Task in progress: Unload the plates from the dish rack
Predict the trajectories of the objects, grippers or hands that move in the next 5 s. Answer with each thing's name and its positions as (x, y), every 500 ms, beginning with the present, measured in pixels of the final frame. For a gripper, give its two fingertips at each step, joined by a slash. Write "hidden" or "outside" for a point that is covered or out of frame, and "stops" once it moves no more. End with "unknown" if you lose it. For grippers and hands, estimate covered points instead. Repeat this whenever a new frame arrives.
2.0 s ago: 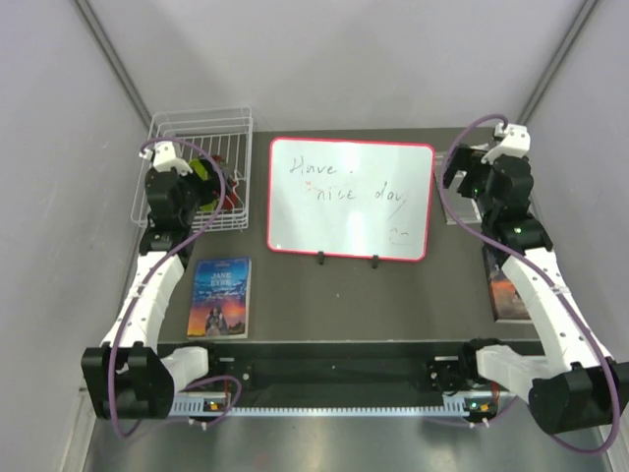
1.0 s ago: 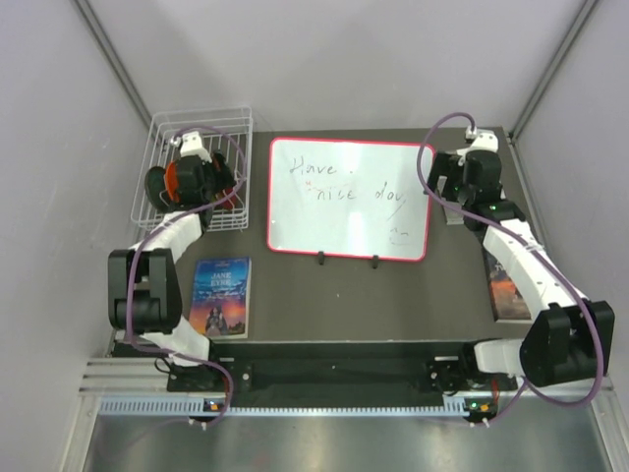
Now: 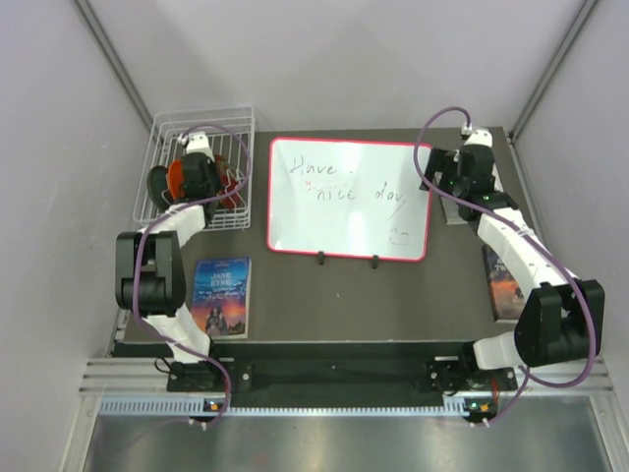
red floral plate: (224, 183) (224, 182) (217, 167) (247, 167) (313, 216) (337, 219) (358, 226) (396, 238) (423, 276) (429, 295) (425, 292)
robot's left gripper: (210, 175)/(213, 175) (210, 174)/(213, 173) (199, 160)/(202, 160) (225, 159)/(227, 159) (295, 209)/(297, 209) (323, 207)/(325, 207) (333, 208)/(335, 208) (304, 202)/(330, 205) (271, 189)/(303, 191) stops
robot's right gripper: (425, 176)/(459, 182) (425, 176)/(459, 183) (424, 177)/(458, 182) (411, 181)/(443, 183) (382, 211)/(406, 210) (359, 222)/(379, 220) (364, 224)/(364, 224) (413, 242)/(414, 242) (439, 284)/(440, 284) (444, 305)/(445, 305) (438, 301)/(440, 303)

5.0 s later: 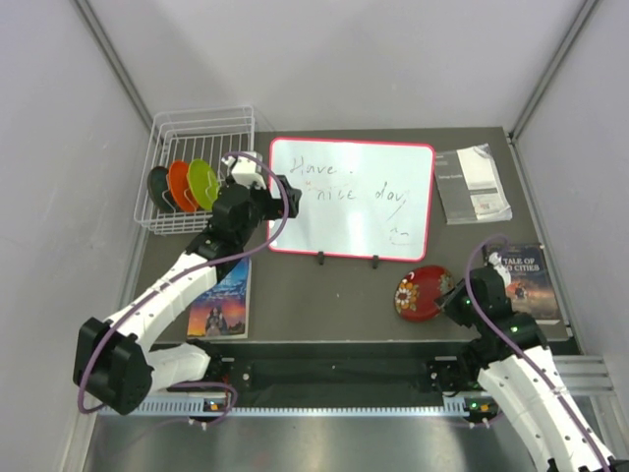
lime green plate: (203, 185) (203, 185) (203, 185) (203, 185) (203, 185) (207, 180) (206, 177) (199, 159) (266, 194) (338, 233) (369, 238)
robot's left gripper: (266, 190)/(299, 191) (264, 190)/(296, 190) (238, 188)/(269, 183) (206, 182)/(236, 170) (182, 182)/(208, 169) (192, 180)/(193, 179) (191, 176)/(192, 175) (178, 159)/(180, 158) (255, 172)/(256, 171) (322, 225)/(323, 225) (348, 228)/(349, 228)
robot's right gripper: (438, 301)/(440, 303) (435, 304)/(446, 313) (439, 292)/(459, 308) (440, 281)/(460, 295) (433, 256)/(455, 268) (431, 253)/(452, 265) (430, 253)/(451, 264) (431, 250)/(453, 261) (415, 236)/(437, 243) (393, 228)/(411, 232) (374, 238)/(388, 241)

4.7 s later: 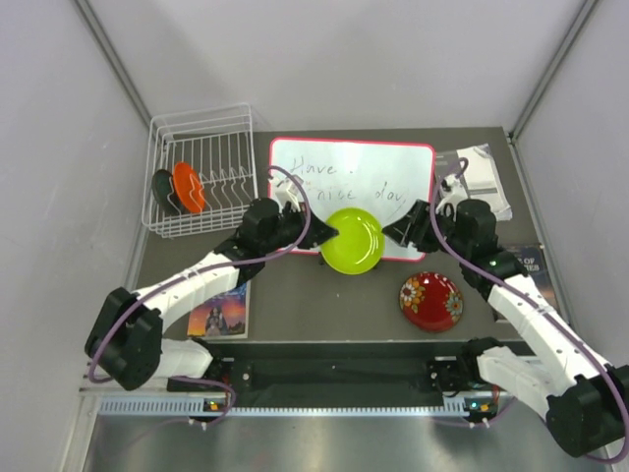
lime green plate: (352, 241) (380, 237) (412, 251) (441, 288) (436, 296) (430, 295) (430, 299) (432, 294) (431, 297) stops
robot's left gripper: (336, 231)/(337, 231) (349, 224)/(350, 224) (313, 208)/(341, 214) (270, 187)/(303, 189) (270, 191)/(303, 192) (267, 191)/(300, 191) (251, 188)/(284, 185) (225, 189)/(257, 182) (214, 183)/(245, 173) (181, 189)/(210, 174) (168, 184)/(196, 170)
robot's right gripper: (384, 229)/(401, 232) (380, 243)/(380, 243) (429, 262)/(430, 263) (456, 301)/(457, 301) (450, 307)/(451, 307) (440, 304)/(449, 312) (435, 303)/(454, 318) (439, 294)/(460, 309) (440, 292)/(463, 306) (432, 269)/(457, 280) (421, 263)/(446, 271)

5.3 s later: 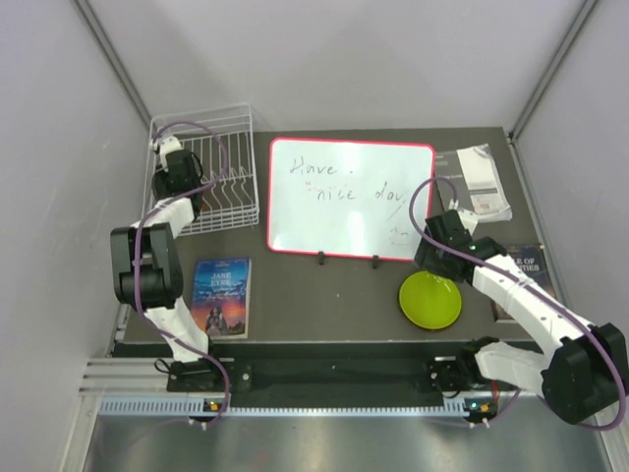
orange plate: hidden (191, 183) (186, 169) (223, 166) (325, 223) (357, 239) (363, 232) (420, 271) (436, 294) (434, 296) (433, 298)
robot's left gripper: (177, 185)/(187, 180) (180, 184)/(183, 184) (165, 165)/(168, 164) (212, 158)/(214, 157) (314, 216)/(316, 215) (348, 233)/(349, 233) (349, 224)/(355, 224) (289, 187)/(320, 191) (268, 182)/(302, 183) (255, 180)/(289, 179) (230, 177)/(263, 171)
robot's right gripper: (420, 263)/(445, 271) (416, 257)/(441, 264) (409, 244)/(433, 250) (410, 234)/(435, 240) (386, 230)/(406, 233) (372, 234)/(389, 236) (383, 238)/(383, 238) (439, 284)/(439, 284) (451, 306)/(452, 306) (444, 300)/(455, 309) (439, 303)/(457, 315)

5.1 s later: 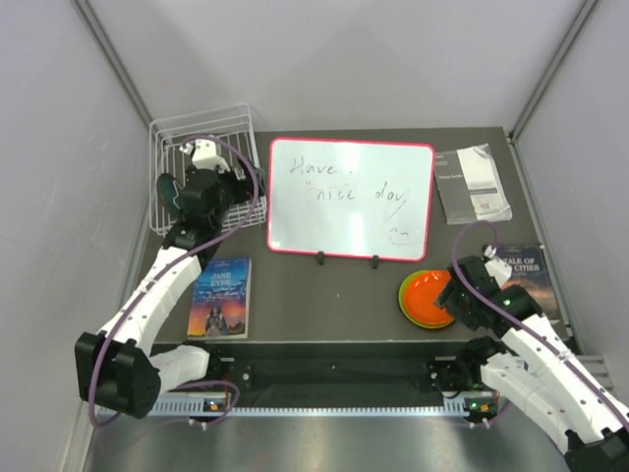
dark teal plate: (173, 196) (173, 196) hidden hidden hidden hidden hidden hidden (179, 160) (262, 186) (344, 219)
robot's left gripper: (228, 178)/(260, 171) (198, 181)/(229, 169) (151, 190)/(179, 173) (154, 201)/(176, 187) (156, 204)/(175, 192) (159, 202)/(169, 195) (163, 198)/(167, 196) (159, 189)/(163, 187) (167, 169)/(172, 167) (257, 178)/(260, 177) (331, 218)/(333, 218)
robot's right gripper: (440, 302)/(458, 314) (442, 298)/(463, 310) (422, 251)/(444, 258) (414, 248)/(436, 253) (411, 249)/(433, 254) (409, 250)/(431, 254) (408, 251)/(429, 256) (408, 251)/(430, 255) (410, 246)/(433, 250) (393, 232)/(421, 235) (379, 225)/(404, 228)

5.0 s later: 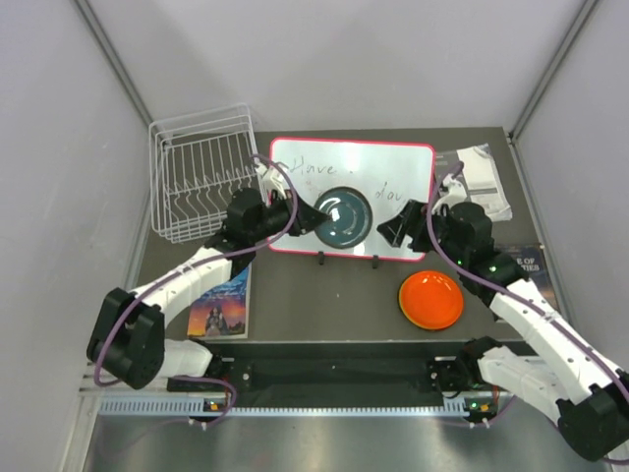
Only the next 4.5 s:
dark teal plate: (342, 217) (358, 224) (364, 227) (384, 234) (420, 261) (439, 290) (433, 295) stops
robot's left gripper: (328, 216)/(330, 216) (347, 224)/(349, 224) (349, 223)/(350, 222) (350, 228)/(361, 229) (308, 196)/(333, 204) (292, 201)/(320, 207) (288, 201)/(317, 206) (287, 202)/(316, 207) (280, 205)/(310, 208) (259, 192)/(292, 193)
robot's right gripper: (380, 226)/(405, 228) (373, 232)/(384, 233) (376, 230)/(377, 230) (400, 239)/(401, 239) (445, 278)/(446, 278) (452, 301)/(453, 302) (441, 300)/(449, 307) (442, 299)/(460, 312) (438, 256)/(460, 266) (428, 199)/(454, 201)

